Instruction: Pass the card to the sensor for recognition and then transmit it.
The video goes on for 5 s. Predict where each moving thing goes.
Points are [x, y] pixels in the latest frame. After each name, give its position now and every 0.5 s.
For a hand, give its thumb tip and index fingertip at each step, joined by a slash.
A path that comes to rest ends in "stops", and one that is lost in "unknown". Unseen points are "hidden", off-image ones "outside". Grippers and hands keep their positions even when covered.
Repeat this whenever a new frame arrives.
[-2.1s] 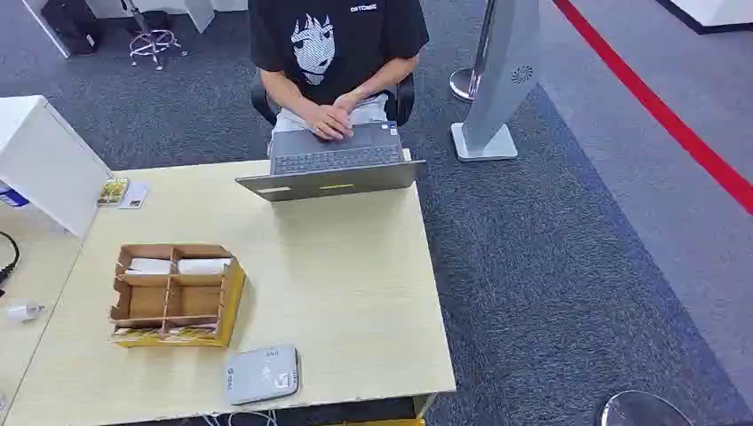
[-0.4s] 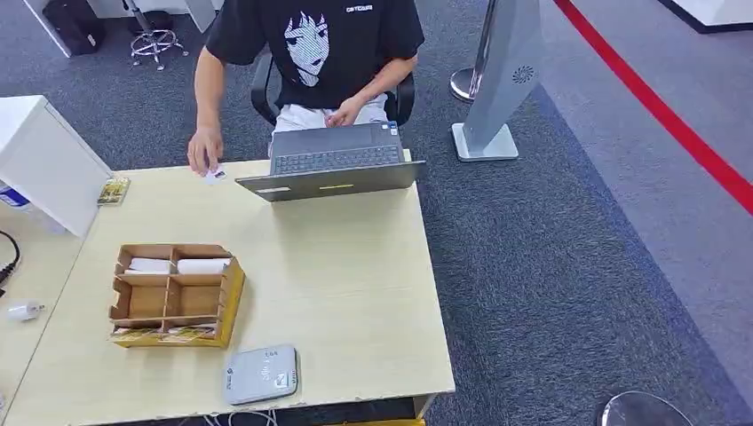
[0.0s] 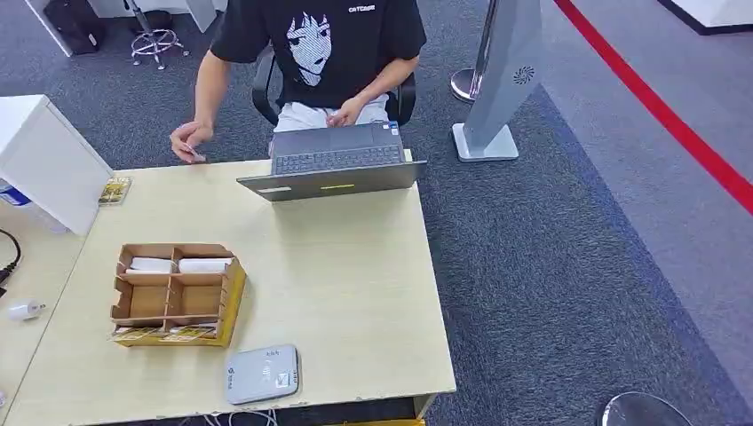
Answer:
white ID card: [193, 153] [173, 175] [169, 180] [172, 181] [174, 183] [167, 176] [145, 156] [123, 136] [166, 138] [168, 132] [183, 154]
left robot hand: outside outside outside outside outside outside outside [138, 133]/[105, 41] [163, 145]/[150, 80] [165, 137]/[158, 113] [179, 158]/[172, 146]
human hand on the left: [188, 147]/[192, 160] [175, 168]/[160, 173] [174, 174]/[155, 172] [174, 174]/[158, 175] [174, 173]/[160, 177] [164, 164]/[154, 171] [139, 143]/[136, 152] [114, 122]/[118, 132] [156, 136]/[162, 147] [172, 122]/[173, 136] [280, 32]/[284, 38]
human hand on the right: [329, 119]/[333, 126] [331, 119]/[334, 126] [327, 118]/[331, 126] [328, 118]/[332, 126] [329, 119]/[332, 126] [330, 119]/[333, 126] [330, 118]/[334, 125] [331, 118]/[334, 125] [329, 117]/[332, 124] [329, 117]/[333, 124] [316, 30]/[315, 38]

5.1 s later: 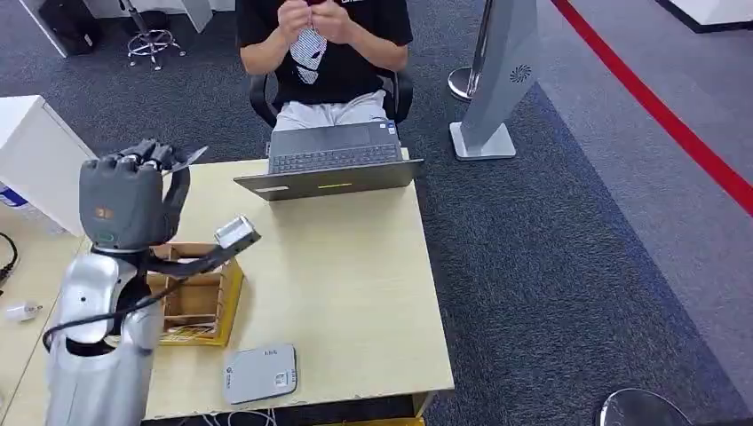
white ID card: [187, 160] [171, 267] [168, 308] [182, 317] [218, 328] [247, 336] [257, 343] [269, 355] [277, 366] stops
left robot hand: [182, 164]/[175, 153] [171, 271]/[162, 262] [172, 309]/[162, 300] [185, 318]/[176, 308] [221, 329]/[214, 317] [251, 336]/[245, 324] [262, 342]/[256, 331] [274, 355]/[268, 342] [281, 367]/[275, 354] stops
human hand on the left: [306, 11]/[311, 14] outside outside [313, 18]/[322, 38] outside outside outside outside [186, 174]/[178, 174] [191, 192]/[181, 193] [186, 191]/[177, 191]
human hand on the right: [313, 8]/[311, 16] outside outside [312, 11]/[300, 24] outside outside outside outside [358, 121]/[361, 129] stops

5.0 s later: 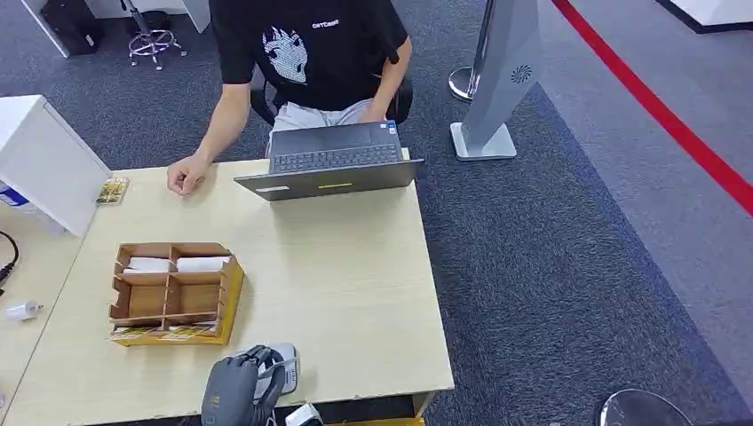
white ID card: [277, 367] [229, 318] [152, 237] [132, 205] [143, 197] [151, 191] stops
left robot hand: [280, 368]/[274, 354] [237, 318]/[232, 305] [157, 240]/[151, 227] [126, 219]/[117, 195] [125, 230]/[108, 180] [136, 247]/[118, 179] [182, 304]/[179, 241] [198, 359]/[195, 297] [175, 365]/[167, 299] [165, 367]/[164, 302] [166, 360]/[169, 292]
human hand on the left: [186, 191]/[177, 191] [173, 179]/[171, 182] [140, 176]/[149, 186] [128, 192]/[133, 203] [144, 185]/[143, 195] [159, 179]/[152, 187] [174, 176]/[165, 181] [191, 173]/[184, 185] [189, 169]/[182, 178] [335, 96]/[333, 111] [338, 100]/[337, 114]
human hand on the right: [359, 121]/[362, 129] [358, 121]/[362, 129] [355, 121]/[359, 129] [355, 121]/[358, 129] [354, 120]/[357, 129] [353, 120]/[356, 128] [353, 120]/[356, 128] [353, 120]/[356, 128] [353, 120]/[356, 128] [327, 113]/[328, 120] [331, 115]/[332, 122]

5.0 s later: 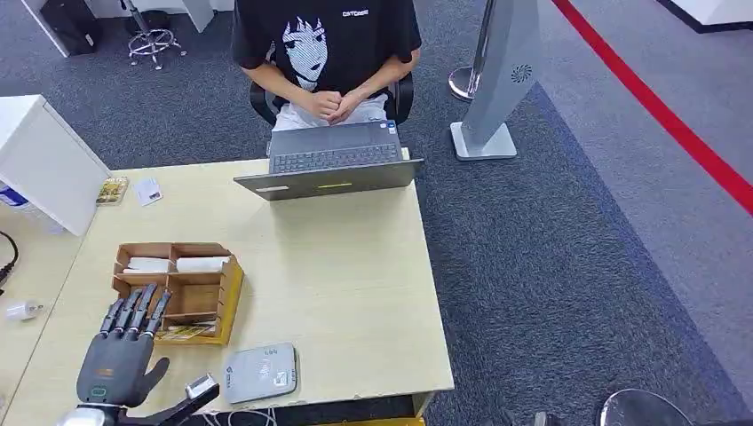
yellow patterned card: [188, 332] [188, 332] [188, 332] [188, 332] [188, 332] [188, 332] [187, 333] [168, 306] [118, 233] [86, 187] [96, 188]
left robot hand: [166, 360]/[169, 292] [167, 360]/[171, 292] [169, 359]/[173, 293] [172, 359]/[176, 293] [175, 359]/[179, 294] [178, 352]/[178, 308] [176, 343]/[173, 324] [155, 316]/[154, 302] [106, 244]/[104, 228] [74, 192]/[68, 175] outside
human hand on the left: [338, 100]/[337, 114] [338, 100]/[337, 115] [339, 100]/[338, 115] [339, 100]/[338, 115] [339, 100]/[338, 115] [339, 100]/[338, 115] [272, 148]/[262, 160] [171, 226]/[146, 235] [133, 214]/[120, 226] [86, 179]/[89, 191] [100, 182]/[96, 191]
human hand on the right: [331, 115]/[332, 122] [331, 115]/[332, 123] [332, 115]/[332, 123] [332, 115]/[332, 124] [332, 115]/[332, 124] [331, 115]/[332, 124] [335, 115]/[337, 124] [343, 115]/[347, 124] [350, 116]/[355, 125] stops

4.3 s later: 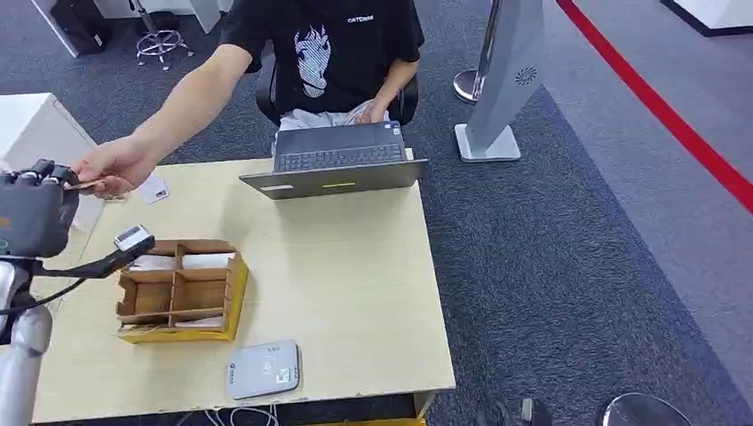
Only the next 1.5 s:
yellow patterned card: [82, 186] [92, 188] [101, 189] [111, 191]
human hand on the left: [80, 178]/[86, 191] [94, 180]/[93, 191] [108, 183]/[101, 191] [122, 186]/[108, 192]

